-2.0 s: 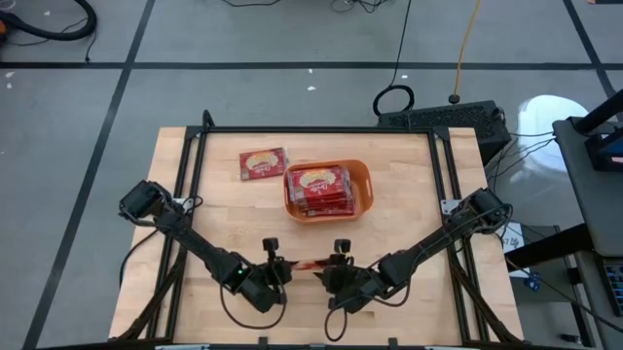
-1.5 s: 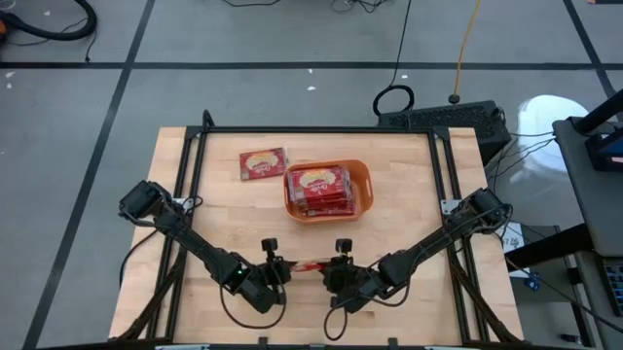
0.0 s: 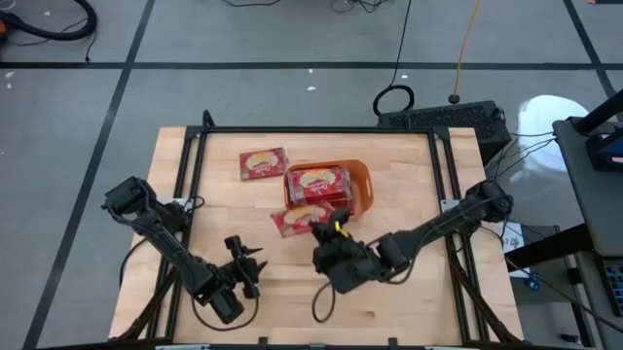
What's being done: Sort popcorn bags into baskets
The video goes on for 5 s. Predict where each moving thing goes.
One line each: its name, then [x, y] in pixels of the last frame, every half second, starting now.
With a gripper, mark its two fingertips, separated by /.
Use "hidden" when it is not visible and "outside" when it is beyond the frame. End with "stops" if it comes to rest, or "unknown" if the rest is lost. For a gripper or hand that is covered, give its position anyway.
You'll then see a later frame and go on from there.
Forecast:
red popcorn bag: [303, 218] [309, 204] [315, 189] [317, 183] stops
robot's left gripper: [263, 249]/[268, 262] [264, 237]/[269, 247] [264, 223]/[269, 231] [264, 219]/[270, 227] [264, 220]/[269, 228] [263, 223]/[269, 231] [264, 227]/[270, 236] [267, 224]/[272, 232] [269, 223]/[275, 231] [269, 220]/[275, 228] [270, 217]/[276, 225]
robot's right gripper: [310, 226]/[310, 225] [314, 194]/[314, 193] [321, 184]/[321, 182] [320, 183]/[320, 180] [318, 190]/[318, 183] [312, 191]/[314, 183] [302, 175]/[303, 175] [313, 181]/[313, 181] [309, 176]/[309, 176] [308, 179]/[308, 179] [307, 181]/[307, 181]

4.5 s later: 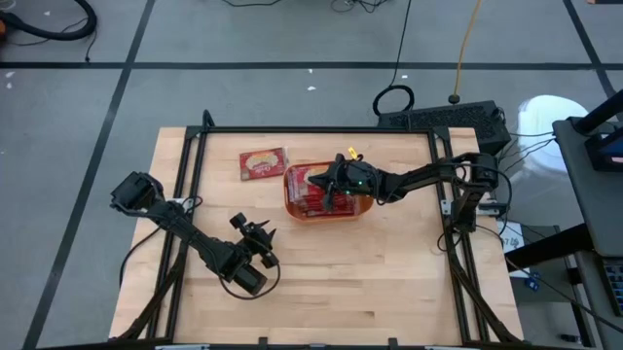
red popcorn bag: [263, 163] [263, 163] [263, 163] [263, 163] [263, 163] [263, 163] [263, 163] [263, 163] [264, 159] [267, 158] [275, 161]
robot's left gripper: [269, 220]/[275, 228] [270, 217]/[276, 225] [269, 215]/[275, 223] [250, 181]/[258, 187] [242, 177]/[249, 185] [242, 176]/[246, 190] [244, 174]/[247, 185] [245, 171]/[248, 181] [248, 173]/[249, 173] [253, 175]/[253, 175] [256, 176]/[256, 176]
robot's right gripper: [308, 179]/[308, 179] [307, 181]/[307, 181] [306, 180]/[306, 180] [303, 188]/[303, 188] [303, 217]/[303, 217] [304, 221]/[304, 221] [304, 221]/[304, 221] [305, 223]/[305, 223] [305, 225]/[305, 225] [308, 217]/[308, 217] [305, 217]/[307, 208]

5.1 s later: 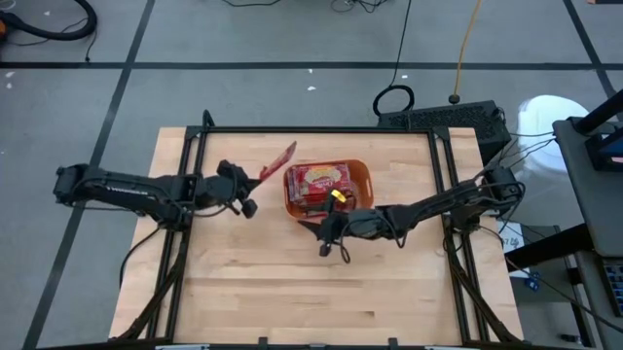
red popcorn bag: [277, 161] [295, 171] [306, 179] [309, 181] [309, 181] [309, 179] [313, 177] [315, 177] stops
robot's left gripper: [260, 180]/[260, 180] [273, 190]/[273, 190] [291, 193]/[291, 193] [291, 192]/[291, 192] [292, 197]/[294, 201] [270, 179]/[278, 194] [259, 183]/[266, 192] [265, 187]/[270, 194] [267, 187]/[273, 194] stops
robot's right gripper: [299, 219]/[301, 207] [287, 204]/[286, 193] [300, 192]/[299, 182] [308, 186]/[307, 179] [308, 184]/[307, 182] [309, 182]/[309, 180] [311, 177]/[312, 174] [317, 179]/[317, 177] [314, 183]/[315, 178] [312, 187]/[315, 176] [302, 184]/[304, 172]

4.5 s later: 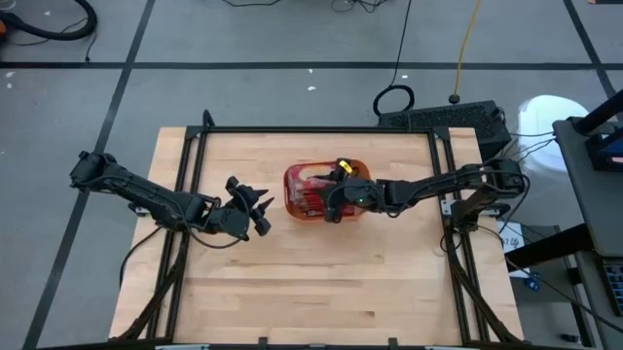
robot's left gripper: [269, 190]/[274, 198] [269, 191]/[274, 198] [270, 191]/[276, 198] [270, 191]/[276, 198] [270, 191]/[275, 198] [269, 191]/[275, 198] [270, 191]/[275, 198] [268, 201]/[269, 202] [259, 203]/[260, 204] [255, 208]/[255, 209] [251, 207]/[251, 207]
robot's right gripper: [312, 187]/[315, 176] [302, 184]/[304, 172] [293, 167]/[293, 164] [292, 176]/[292, 176] [295, 182]/[295, 182] [297, 179]/[297, 179] [313, 188]/[313, 188] [338, 197]/[338, 197] [356, 200]/[356, 200] [368, 205]/[368, 205] [376, 205]/[376, 205]

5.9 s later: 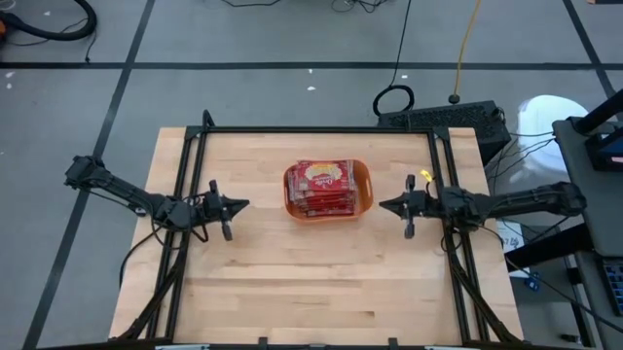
robot's right gripper: [378, 205]/[378, 205] [383, 216]/[383, 216] [393, 220]/[393, 220] [392, 221]/[392, 221] [390, 216]/[390, 216] stops

